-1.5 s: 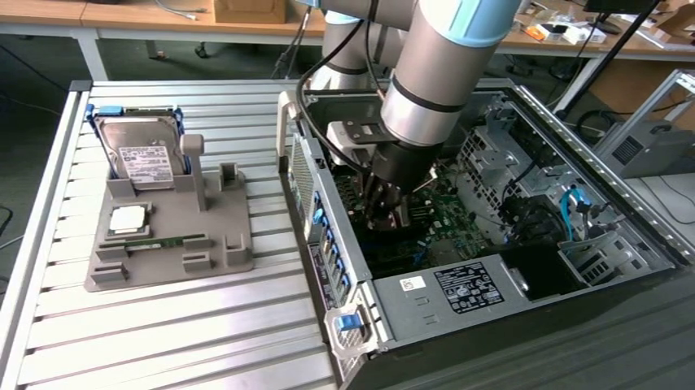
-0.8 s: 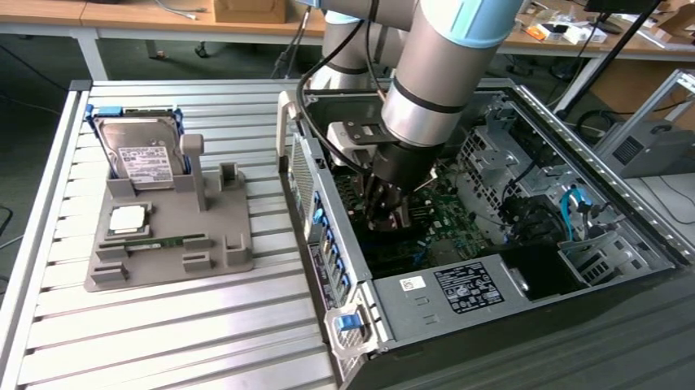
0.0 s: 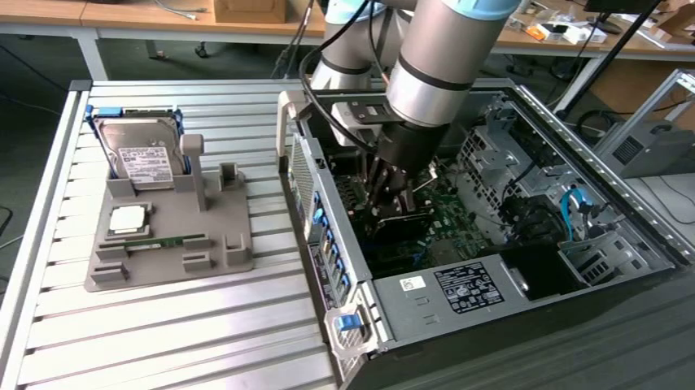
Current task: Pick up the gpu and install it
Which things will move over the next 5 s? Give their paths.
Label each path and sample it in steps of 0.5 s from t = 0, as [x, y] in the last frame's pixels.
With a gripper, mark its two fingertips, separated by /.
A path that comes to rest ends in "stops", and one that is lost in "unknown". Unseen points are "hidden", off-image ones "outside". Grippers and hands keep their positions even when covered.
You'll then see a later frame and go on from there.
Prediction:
gripper: [370, 222]/[370, 222] [365, 209]/[365, 210] [361, 208]/[361, 209] [359, 213]/[359, 213] [360, 217]/[360, 218] [361, 221]/[361, 221] [362, 221]/[362, 222] [362, 221]/[362, 222] [362, 220]/[363, 220] [365, 214]/[365, 214] [366, 210]/[366, 210]

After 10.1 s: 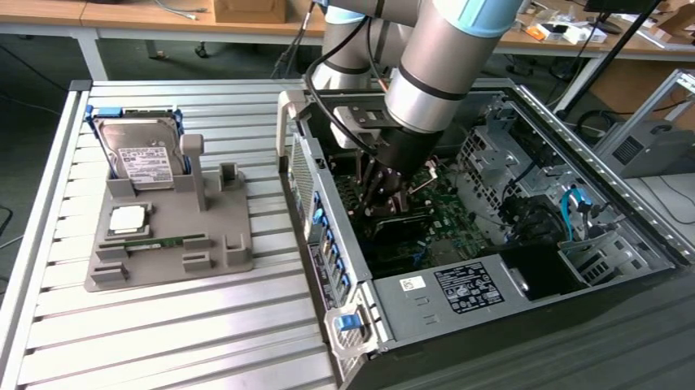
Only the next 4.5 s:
gripper: [360, 221]/[361, 221] [360, 221]/[360, 222] [360, 221]/[360, 222] [360, 222]/[360, 222] [361, 220]/[361, 220] [364, 212]/[364, 212] [380, 210]/[381, 210] [395, 208]/[395, 209] [410, 206]/[410, 207] [425, 205]/[425, 205]

